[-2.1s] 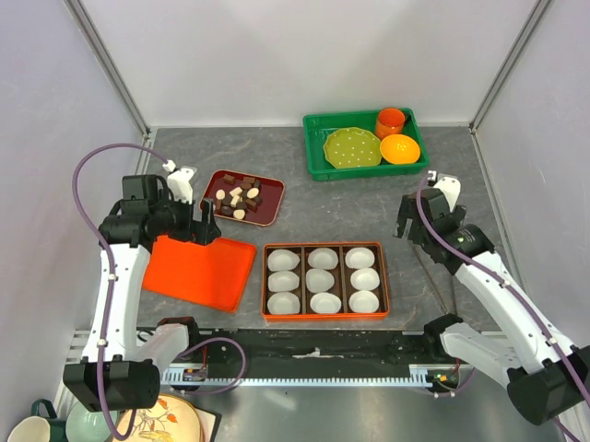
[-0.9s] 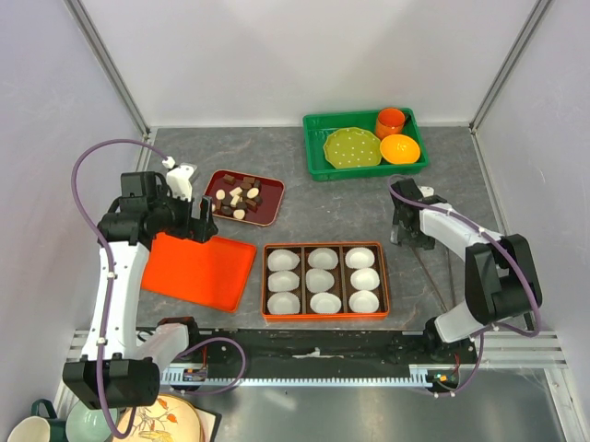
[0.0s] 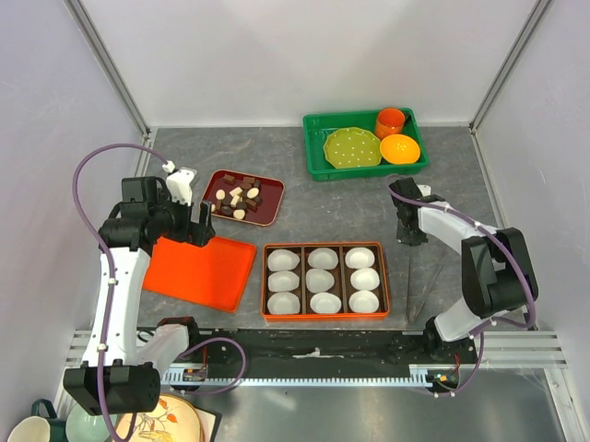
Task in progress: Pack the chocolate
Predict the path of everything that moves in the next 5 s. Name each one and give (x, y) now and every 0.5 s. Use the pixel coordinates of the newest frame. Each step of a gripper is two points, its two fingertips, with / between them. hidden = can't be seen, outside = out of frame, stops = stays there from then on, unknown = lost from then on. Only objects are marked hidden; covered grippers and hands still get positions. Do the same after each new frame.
metal tongs: (423, 274) (417, 251) (394, 269) (339, 293) (299, 294) (291, 297) (289, 290) (285, 291) (281, 297) stops
robot's left gripper: (184, 223)/(213, 232) (188, 224)/(216, 235) (193, 228)/(219, 241) (195, 230)/(219, 243) (190, 230)/(216, 244) (174, 230)/(200, 241) (174, 230)/(198, 242) (177, 230)/(200, 242) (177, 235)/(197, 246) (177, 237)/(197, 249) (178, 239)/(198, 251)
robot's right gripper: (412, 244)/(412, 244) (404, 206)/(404, 206) (353, 236)/(353, 236) (293, 280)/(293, 280) (259, 288)/(259, 288) (253, 285)/(253, 285) (255, 277)/(255, 277) (242, 268)/(242, 268) (245, 280)/(245, 280) stops

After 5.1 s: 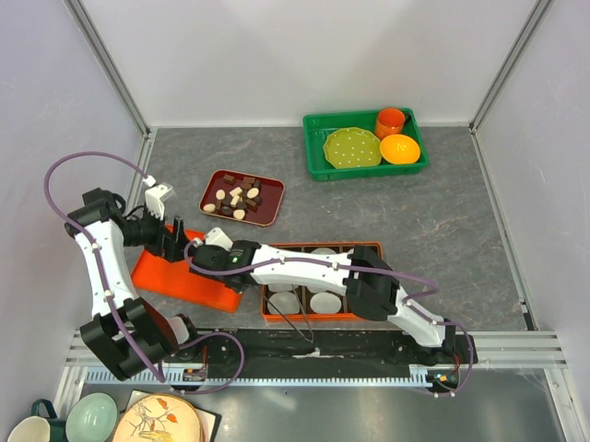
metal tongs: (280, 300) (280, 299) (279, 300) (274, 306) (273, 305) (271, 300) (269, 297) (269, 297) (269, 297) (273, 288) (278, 272)
robot's left gripper: (178, 239)/(198, 251) (175, 242)/(195, 254) (171, 240)/(193, 253) (164, 203)/(187, 217) (157, 207)/(180, 218) (155, 209)/(179, 219) (157, 212)/(180, 224) (206, 238)/(217, 267) (228, 283)/(226, 310) (231, 294)/(229, 311) (235, 295)/(235, 295)
robot's right gripper: (248, 278)/(248, 278) (249, 278)/(249, 278) (245, 283)/(245, 283) (232, 287)/(232, 287) (229, 292)/(229, 292) (230, 296)/(234, 291) (224, 299)/(233, 287) (279, 255)/(295, 242) (312, 251)/(331, 243) (317, 248)/(336, 240) (318, 250)/(336, 242)

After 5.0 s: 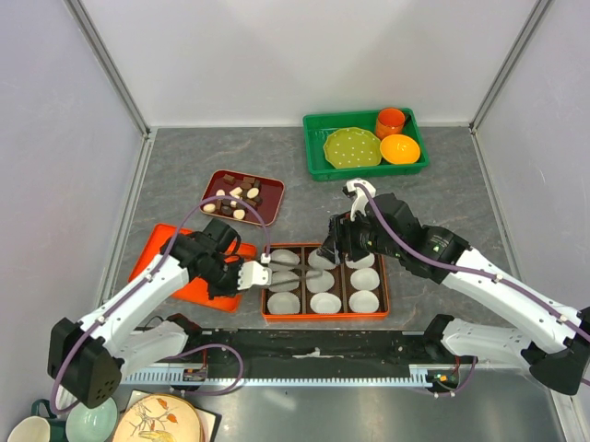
metal tongs: (277, 274) (283, 256) (292, 243) (294, 199) (296, 193) (298, 195) (298, 194) (298, 194) (298, 194) (296, 195) (290, 190)
robot's left gripper: (234, 295)/(234, 295) (247, 276)/(247, 276) (258, 278)/(258, 278) (265, 231)/(265, 231) (261, 239)/(261, 239) (262, 237)/(262, 237) (262, 238)/(262, 238) (262, 239)/(262, 239) (262, 241)/(262, 241) (250, 212)/(257, 244) (186, 173)/(215, 184)
robot's right gripper: (318, 250)/(336, 242) (313, 244)/(336, 233) (328, 203)/(353, 183) (334, 239)/(353, 212) (306, 216)/(320, 191) (304, 216)/(309, 189) (297, 210)/(298, 188) (286, 213)/(288, 191) (283, 208)/(286, 194) (287, 207)/(289, 202) (282, 193)/(284, 190)

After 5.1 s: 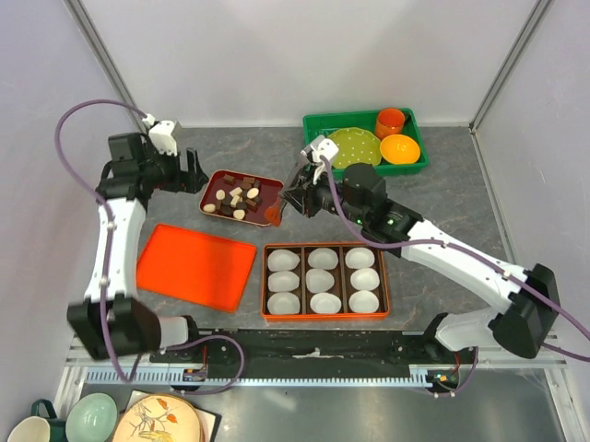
metal tongs: (289, 189) (293, 187) (295, 190) (296, 193) (295, 194) (296, 195) (305, 194) (314, 191) (318, 189) (311, 190) (308, 192)
dark red tray of chocolates: (242, 197) (242, 197) (242, 197) (242, 197) (242, 197) (242, 197) (255, 201) (273, 207) (286, 213) stops
brown rectangular chocolate: (252, 203) (252, 203) (252, 203) (252, 203) (252, 203) (252, 203) (265, 206) (284, 212) (297, 216) stops
robot's left gripper: (181, 173)/(208, 178) (214, 167)/(222, 169) (209, 181)/(218, 183) (195, 172)/(204, 173) (201, 183)/(215, 185) (207, 186)/(212, 187) (214, 190)/(217, 190) (245, 212)/(249, 213) (248, 209)/(252, 210) (238, 202)/(261, 208) (223, 219)/(246, 225)
robot's right gripper: (281, 192)/(283, 189) (285, 189)/(288, 186) (288, 192)/(291, 189) (289, 196)/(292, 194) (288, 198)/(290, 195) (288, 197)/(291, 195) (296, 199)/(299, 197) (311, 195)/(314, 193) (309, 193)/(316, 190) (301, 191)/(312, 185) (300, 194)/(311, 188)

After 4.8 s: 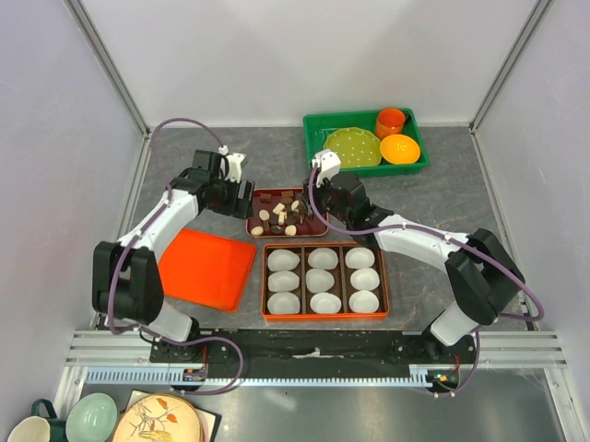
metal tongs: (308, 192) (307, 192) (306, 195) (304, 193) (308, 188) (298, 210) (288, 227) (284, 231) (281, 218) (275, 186) (270, 173)
brown rectangular chocolate: (299, 216) (299, 216) (299, 216) (299, 216) (301, 214) (292, 238) (289, 254) (286, 259) stops
robot's left gripper: (229, 208)/(253, 214) (216, 227)/(239, 232) (210, 232)/(233, 238) (207, 231)/(230, 237) (203, 230)/(227, 236) (196, 231)/(223, 240) (193, 235)/(220, 244) stops
robot's right gripper: (301, 195)/(312, 189) (300, 194)/(310, 188) (298, 195)/(307, 190) (298, 197)/(305, 193) (304, 186)/(309, 183) (291, 213)/(296, 208) (284, 232)/(289, 227) (279, 235)/(284, 231) (276, 236)/(286, 227) (265, 186)/(277, 178) (262, 171)/(274, 164)

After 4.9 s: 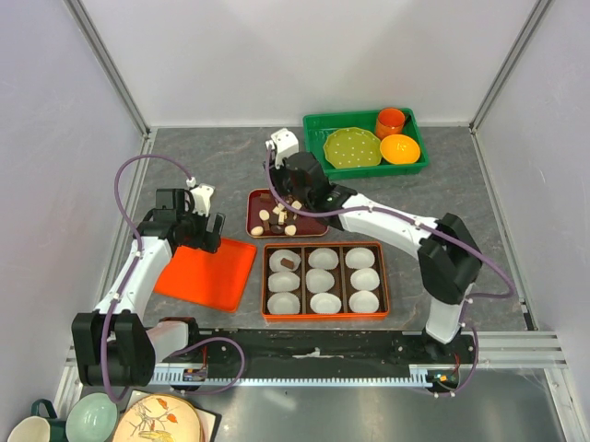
metal tongs: (271, 172) (261, 174) (258, 175) (258, 175) (256, 174) (259, 179) (263, 187) (264, 193) (263, 187) stops
robot's left gripper: (191, 234)/(219, 243) (188, 234)/(216, 242) (187, 234)/(215, 242) (187, 233)/(215, 241) (188, 234)/(213, 241) (188, 233)/(213, 240) (185, 232)/(211, 239) (184, 223)/(212, 230) (186, 222)/(214, 229) (185, 223)/(213, 231) (185, 228)/(213, 236)
robot's right gripper: (268, 175)/(279, 169) (250, 174)/(263, 165) (255, 176)/(268, 167) (253, 176)/(266, 168) (250, 176)/(260, 169) (258, 179)/(265, 173) (256, 178)/(266, 171) (258, 182)/(269, 174) (254, 181)/(266, 172) (253, 184)/(264, 176) (253, 183)/(261, 177)

